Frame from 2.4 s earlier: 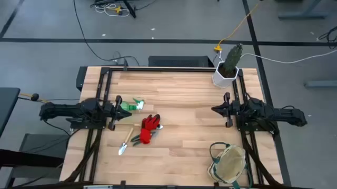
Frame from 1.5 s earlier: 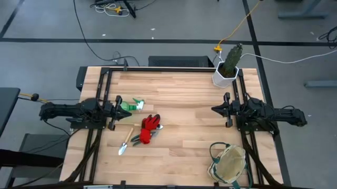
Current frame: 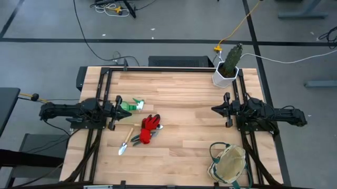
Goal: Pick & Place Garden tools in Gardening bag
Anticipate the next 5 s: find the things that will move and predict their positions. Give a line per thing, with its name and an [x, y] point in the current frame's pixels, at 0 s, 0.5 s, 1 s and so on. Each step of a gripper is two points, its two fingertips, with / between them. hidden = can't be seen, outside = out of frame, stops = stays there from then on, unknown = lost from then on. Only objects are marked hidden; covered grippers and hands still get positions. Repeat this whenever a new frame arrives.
robot's left gripper: [132, 114]/[132, 115] [132, 114]/[132, 115] [132, 114]/[132, 115] [132, 114]/[131, 115] [129, 112]/[129, 113] [127, 106]/[127, 107] [136, 101]/[136, 102] [145, 100]/[145, 101] [149, 103]/[149, 104] [146, 104]/[147, 105] [142, 104]/[143, 105]

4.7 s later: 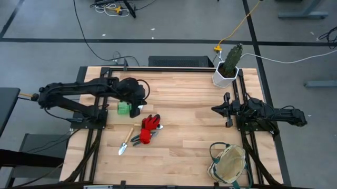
robot's left gripper: [147, 103]/[147, 104] [140, 103]/[140, 107] [135, 99]/[136, 107] [135, 99]/[136, 107] [136, 99]/[136, 107] [133, 101]/[133, 109] [132, 100]/[133, 108] [132, 102]/[132, 110] [134, 101]/[134, 111] [132, 102]/[133, 113] [132, 104]/[132, 114]

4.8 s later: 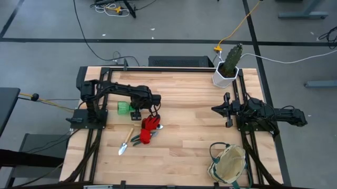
green spray bottle: [130, 107] [130, 108] [130, 108] [129, 108] [131, 108] [138, 103] [147, 98] [156, 93] [160, 93] stops
robot's left gripper: [132, 104]/[132, 114] [130, 106]/[130, 116] [131, 107]/[131, 115] [131, 108]/[131, 113] [130, 107]/[131, 113] [138, 103]/[138, 108] [152, 96]/[152, 102] [161, 92]/[161, 98] [165, 93]/[165, 100] stops
robot's right gripper: [212, 109]/[212, 108] [212, 109]/[212, 108] [212, 109]/[212, 108] [212, 109]/[212, 108] [212, 109]/[212, 108] [212, 109]/[212, 108] [212, 109]/[212, 108] [212, 109]/[212, 108] [212, 109]/[212, 108] [212, 109]/[212, 108] [216, 98]/[216, 97]

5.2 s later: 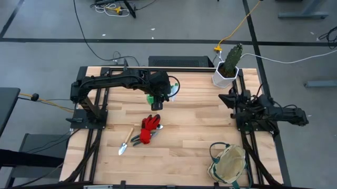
robot's left gripper: [165, 93]/[165, 100] [165, 93]/[165, 100] [165, 93]/[165, 99] [165, 92]/[165, 98] [165, 92]/[165, 98] [165, 91]/[165, 98] [164, 89]/[164, 96] [164, 89]/[164, 95] [164, 89]/[164, 95] [161, 88]/[162, 94] [161, 86]/[161, 93]
robot's right gripper: [219, 95]/[219, 95] [213, 90]/[213, 90] [199, 88]/[199, 87] [189, 90]/[190, 88] [182, 92]/[185, 89] [176, 88]/[181, 86] [173, 86]/[177, 85] [171, 86]/[176, 85] stops

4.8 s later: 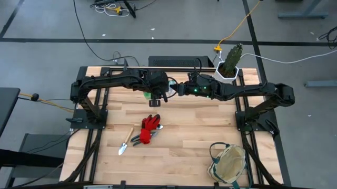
green spray bottle: [158, 90] [158, 89] [158, 89] [158, 89] [158, 89] [158, 89] [159, 89] [159, 89] [163, 89] [167, 89] [172, 92]
robot's left gripper: [161, 87]/[161, 93] [161, 86]/[161, 93] [161, 86]/[161, 93] [161, 86]/[161, 93] [161, 86]/[161, 93] [161, 86]/[161, 93] [157, 84]/[158, 93] [160, 76]/[161, 85] [159, 78]/[161, 85] [161, 84]/[163, 90] [154, 90]/[157, 96]
robot's right gripper: [170, 86]/[174, 85] [170, 86]/[174, 86] [168, 85]/[172, 85] [168, 86]/[171, 85] [169, 86]/[171, 85] [169, 86]/[170, 86] [170, 86]/[171, 86] [170, 88]/[171, 87] [173, 87]/[173, 86] [178, 85]/[179, 84] [183, 89]/[184, 88]

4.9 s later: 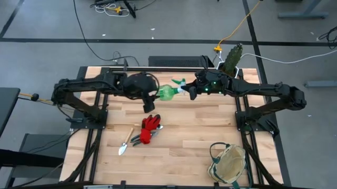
green spray bottle: [171, 91] [175, 96] [181, 102] [191, 118] [202, 129] [212, 136] [221, 143] [231, 149] [233, 154] [234, 157] [235, 160]
robot's left gripper: [157, 90]/[159, 96] [147, 87]/[149, 93] [148, 86]/[150, 92] [148, 85]/[150, 92] [148, 85]/[150, 92] [148, 85]/[150, 92] [148, 85]/[150, 92] [148, 86]/[150, 92] [148, 85]/[150, 91] stops
robot's right gripper: [182, 88]/[183, 87] [189, 91]/[189, 90] [193, 97]/[193, 96] [208, 111]/[207, 109] [217, 120]/[215, 118] [222, 129]/[221, 127] [227, 131]/[226, 129] [240, 139]/[238, 137] [243, 148]/[241, 146] [240, 152]/[238, 150] [242, 156]/[240, 154]

